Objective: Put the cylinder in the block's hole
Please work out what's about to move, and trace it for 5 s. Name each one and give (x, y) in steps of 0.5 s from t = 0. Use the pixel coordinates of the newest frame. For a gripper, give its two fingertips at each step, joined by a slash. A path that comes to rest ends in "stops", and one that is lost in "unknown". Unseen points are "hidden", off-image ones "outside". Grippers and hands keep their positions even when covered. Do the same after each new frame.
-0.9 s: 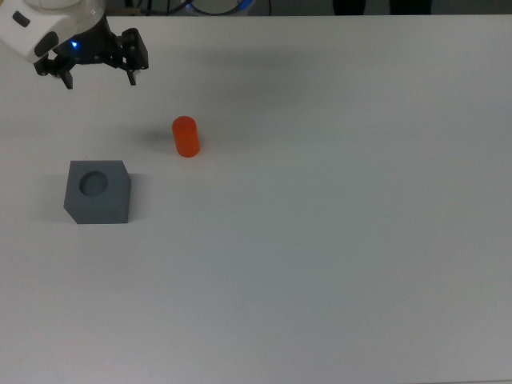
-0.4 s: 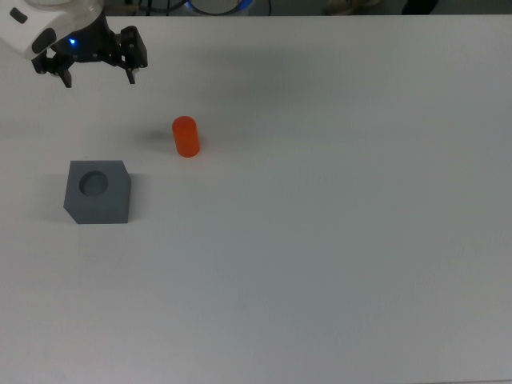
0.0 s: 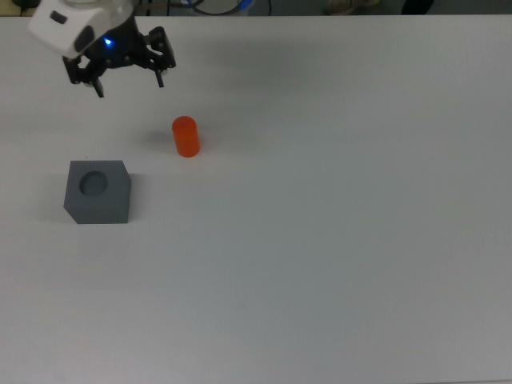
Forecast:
orange cylinder: (186, 137) (186, 137) (186, 137) (183, 137) (165, 137) (112, 146) (93, 166) (89, 171) stops
gripper: (104, 93)/(159, 84) (146, 102)/(194, 89) (164, 132)/(207, 117) (175, 135)/(203, 124) (163, 136)/(187, 129) (85, 129)/(115, 127) (75, 162)/(105, 162) (70, 161)/(99, 161) (69, 162)/(98, 162) (69, 162)/(101, 162) (52, 118)/(110, 117)

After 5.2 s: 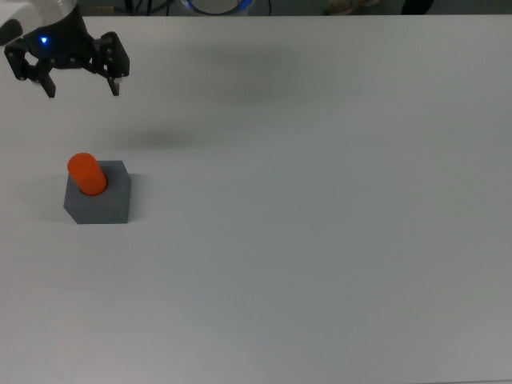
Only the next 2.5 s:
gripper: (56, 93)/(115, 91) (67, 92)/(126, 90) (65, 92)/(124, 90) stops

